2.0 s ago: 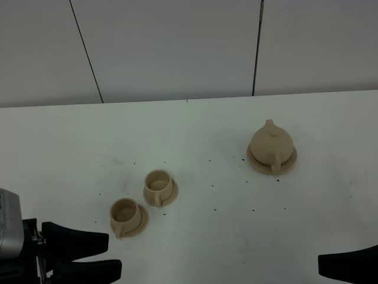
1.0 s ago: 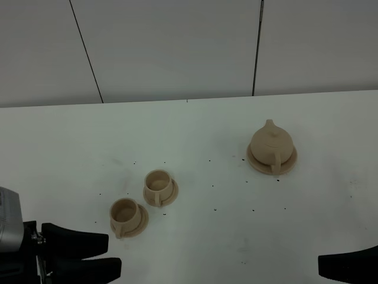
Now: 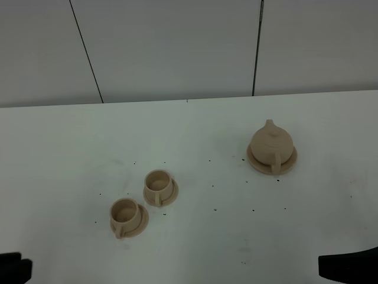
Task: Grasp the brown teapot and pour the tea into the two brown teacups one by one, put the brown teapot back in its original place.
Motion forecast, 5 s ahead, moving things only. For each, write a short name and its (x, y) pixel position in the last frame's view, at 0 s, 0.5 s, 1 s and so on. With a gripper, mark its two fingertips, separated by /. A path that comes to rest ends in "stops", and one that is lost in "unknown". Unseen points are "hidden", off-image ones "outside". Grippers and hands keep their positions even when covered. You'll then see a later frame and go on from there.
right gripper: (320, 261)/(320, 271) (317, 263)/(318, 274) (317, 263)/(318, 274) (318, 261)/(318, 271) (319, 229)/(320, 239) (320, 191)/(321, 199) (322, 152)/(322, 160) (306, 146)/(312, 154) (289, 139)/(301, 148) (288, 148)/(302, 157) (276, 154)/(289, 162)

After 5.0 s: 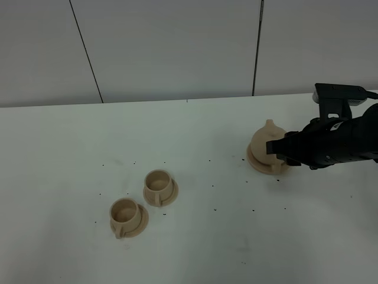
right gripper: (276, 154)/(289, 162) (270, 154)/(283, 160) (268, 156)/(281, 162) (267, 160)/(280, 164) (265, 159)/(280, 162) (267, 160)/(281, 164) (266, 159)/(281, 162) (269, 157)/(283, 160) (269, 160)/(282, 163) (269, 160)/(282, 163) (269, 164)/(282, 166)

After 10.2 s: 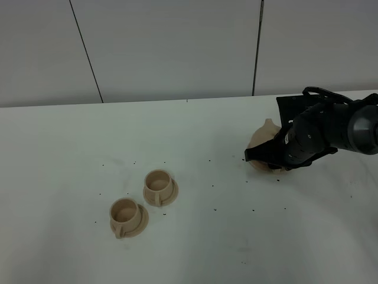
right gripper: (272, 164)/(278, 165) (272, 163)/(278, 164) (272, 162)/(278, 163) (272, 162)/(278, 162) (272, 161)/(278, 162) (272, 161)/(279, 162) (273, 161)/(279, 162) (273, 161)/(279, 162) (273, 160)/(279, 161) (273, 159)/(278, 160) (274, 157)/(280, 157)

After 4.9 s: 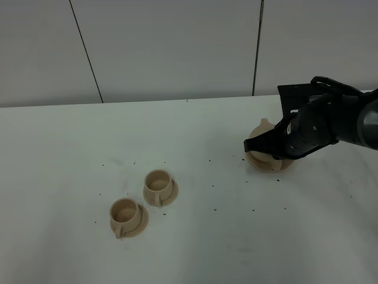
brown teapot: (269, 143) (268, 140) (253, 141) (234, 142) (197, 166) (168, 184) (166, 197) (165, 210) (161, 215) (157, 212) (157, 206)
right gripper: (273, 157)/(279, 158) (274, 154)/(280, 155) (263, 154)/(269, 154) (249, 153)/(255, 153) (215, 174)/(220, 171) (187, 190)/(190, 186) (185, 202)/(188, 197) (184, 213)/(187, 207) (179, 216)/(183, 211) (174, 210)/(177, 205) (173, 203)/(175, 196)

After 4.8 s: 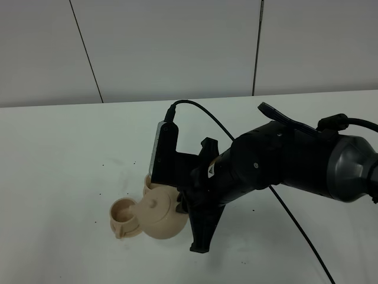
brown teapot: (161, 212) (151, 197) (156, 193) (152, 190) (150, 190) stops
right gripper: (177, 209)/(180, 204) (167, 193)/(169, 186) (171, 189)/(173, 183) (168, 186)/(168, 180) (164, 187)/(165, 180) (165, 186)/(165, 180) stops

